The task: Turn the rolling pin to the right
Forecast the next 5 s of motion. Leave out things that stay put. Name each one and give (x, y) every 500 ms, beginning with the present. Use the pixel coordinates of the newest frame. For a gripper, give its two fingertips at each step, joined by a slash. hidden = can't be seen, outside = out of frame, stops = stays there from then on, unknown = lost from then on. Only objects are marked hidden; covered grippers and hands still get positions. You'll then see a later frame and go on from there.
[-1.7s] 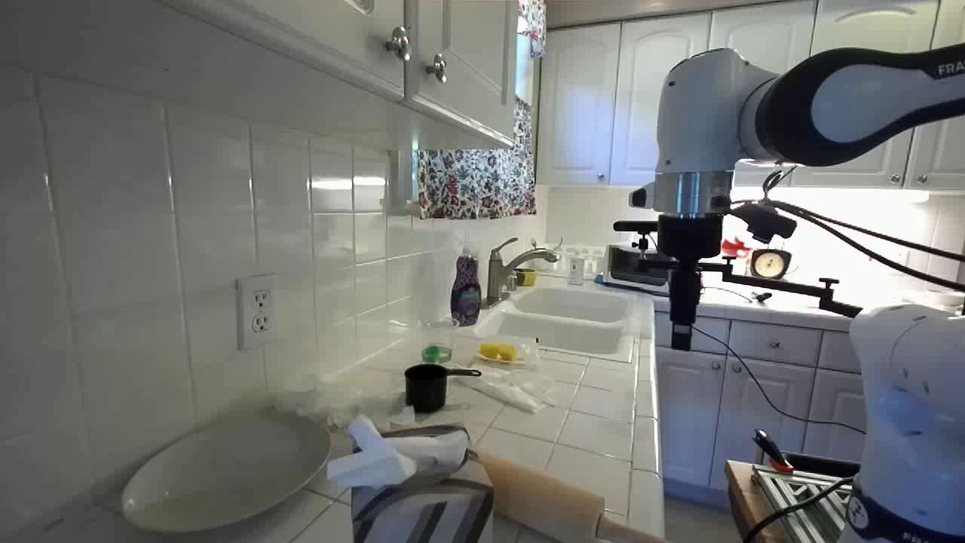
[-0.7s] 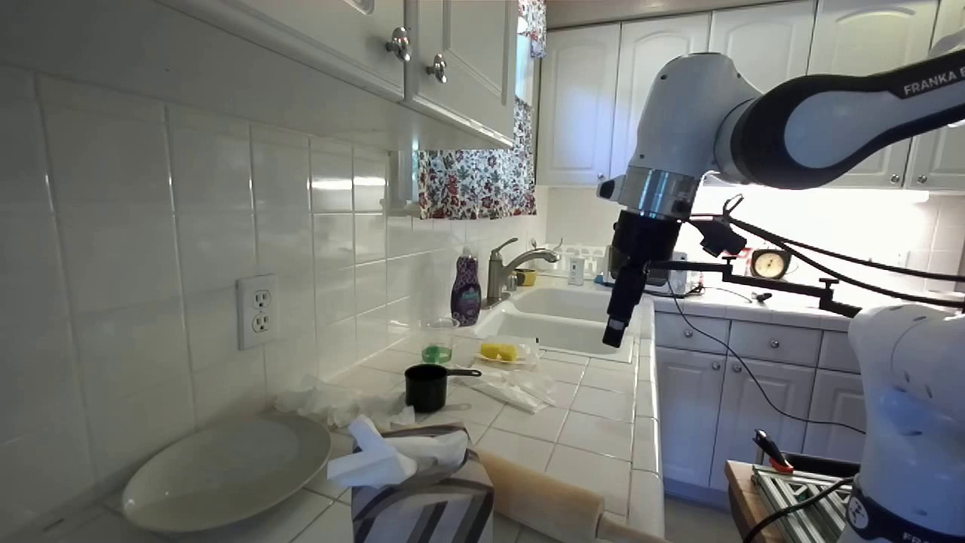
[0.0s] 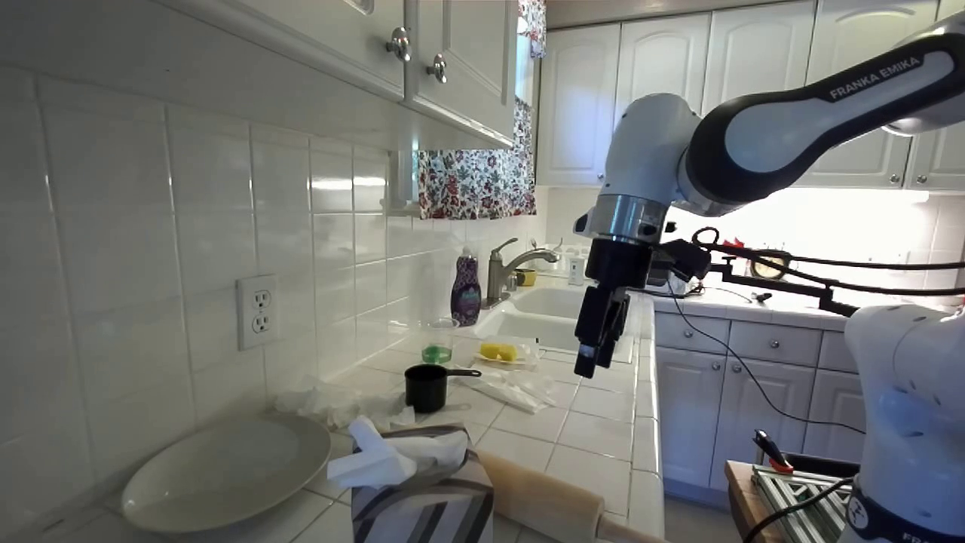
gripper: (599, 364)/(583, 374) (609, 399)/(594, 415) (610, 423)/(598, 446) (595, 431)/(588, 461) (560, 422)/(556, 456) (537, 417)/(531, 448) (514, 418)/(505, 448) (497, 425)/(486, 455) (493, 435)/(481, 467) (505, 425)/(488, 455) (528, 396)/(504, 423)

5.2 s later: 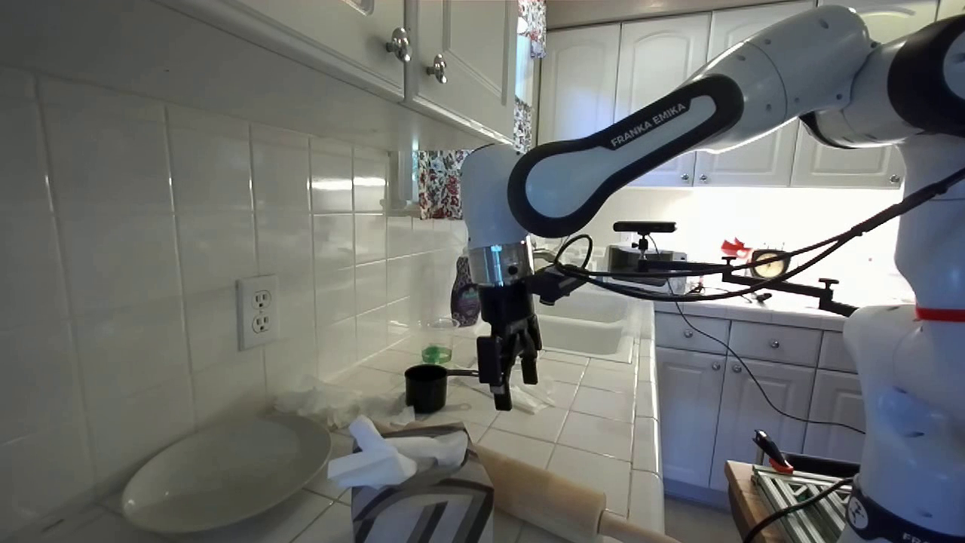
gripper: (529, 383)/(504, 408) (511, 383)/(489, 408) (491, 398)/(472, 426) (463, 406)/(444, 435) (451, 424)/(425, 457) (445, 430)/(404, 460) (464, 429)/(421, 460) (481, 412)/(439, 442) (498, 401)/(458, 430) (536, 398)/(499, 427) (546, 382)/(510, 410)

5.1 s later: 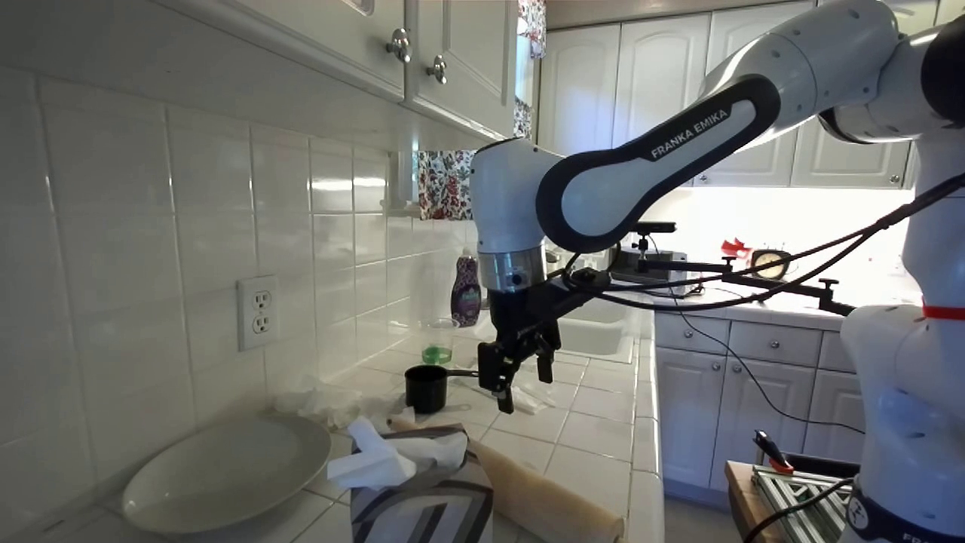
wooden rolling pin: (526, 495) (517, 503) (511, 508) (511, 508) (514, 506) (521, 501) (529, 497) (531, 496) (532, 496) (532, 496) (539, 492)
gripper: (543, 381)/(507, 409) (511, 386)/(477, 414) (476, 400)/(448, 429) (455, 416)/(426, 445) (461, 430)/(430, 460) (479, 420)/(449, 450) (495, 409)/(465, 439) (470, 380)/(437, 403) (467, 381)/(433, 403) (462, 396)/(426, 418) (447, 419)/(427, 431)

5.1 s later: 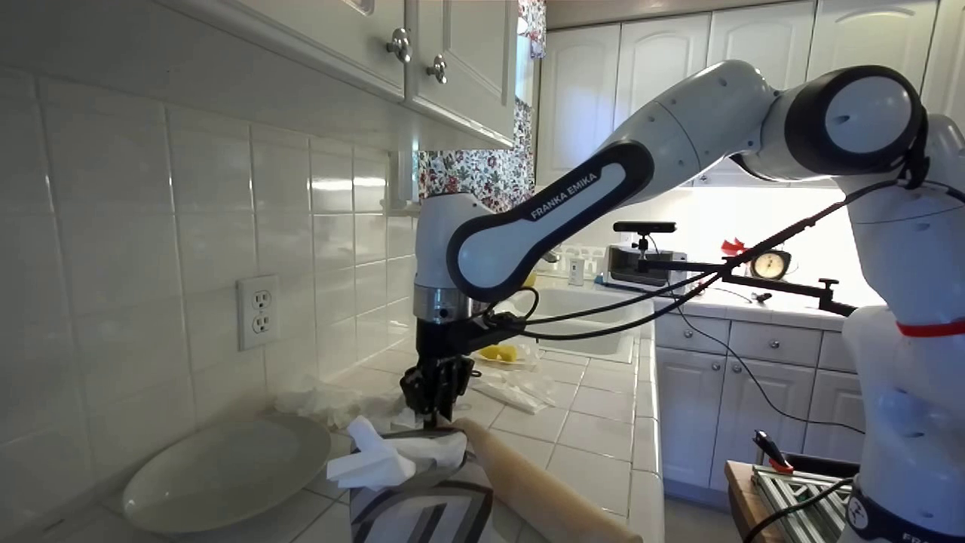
wooden rolling pin: (541, 490) (551, 480) (541, 464) (535, 446) (538, 443) (543, 444) (549, 445) (560, 454) (570, 462) (581, 471) (584, 471)
gripper: (444, 423)/(429, 432) (439, 421)/(428, 427) (439, 392)/(428, 397) (443, 353)/(431, 356) (461, 341)/(449, 342) (487, 340)/(474, 338) (513, 354)/(501, 352) (530, 370)/(518, 367) (540, 380)/(528, 376) (557, 390)/(544, 387) (578, 392)/(541, 385)

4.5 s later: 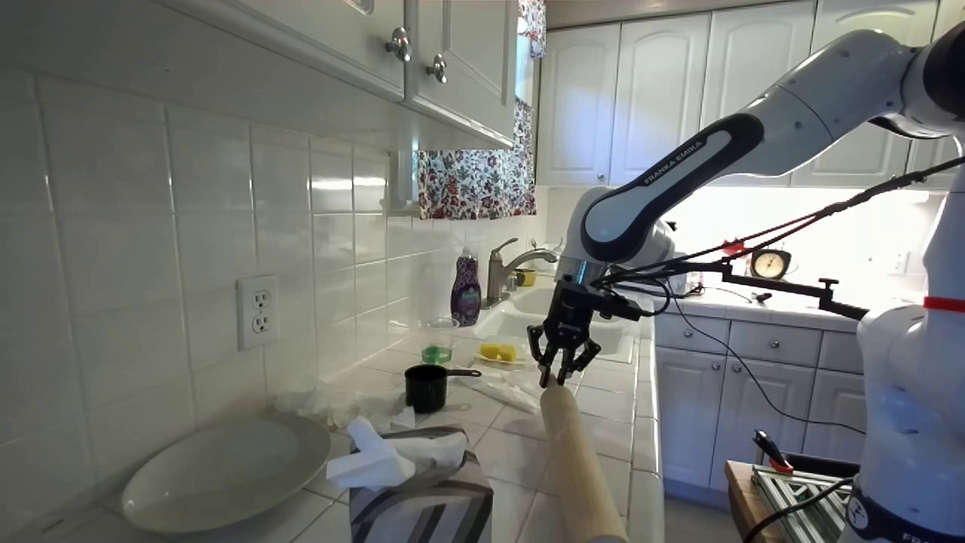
gripper: (556, 390)/(543, 387) (577, 392)/(542, 385) (584, 389)/(538, 381) (589, 391)/(543, 386) (574, 390)/(551, 390) (564, 390)/(552, 390) (573, 387)/(537, 388) (558, 390)/(532, 392) (550, 396)/(537, 397) (553, 391)/(540, 392) (561, 384)/(548, 383)

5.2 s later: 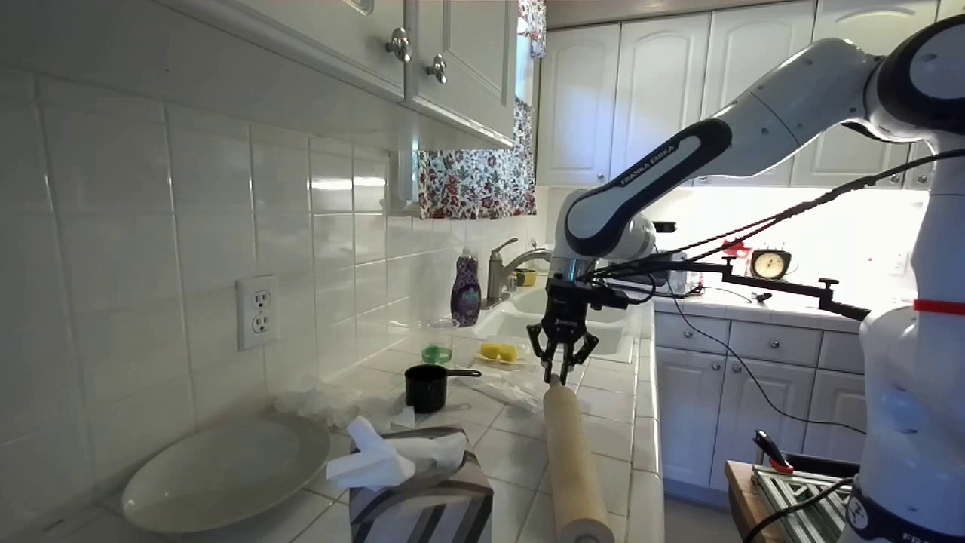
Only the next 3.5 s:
gripper: (561, 384)/(548, 382) (567, 388)/(553, 386) (571, 393)/(557, 390) (578, 393)/(552, 387) (586, 381)/(541, 370) (599, 372)/(553, 370) (605, 360)/(569, 369) (599, 353)/(578, 372)

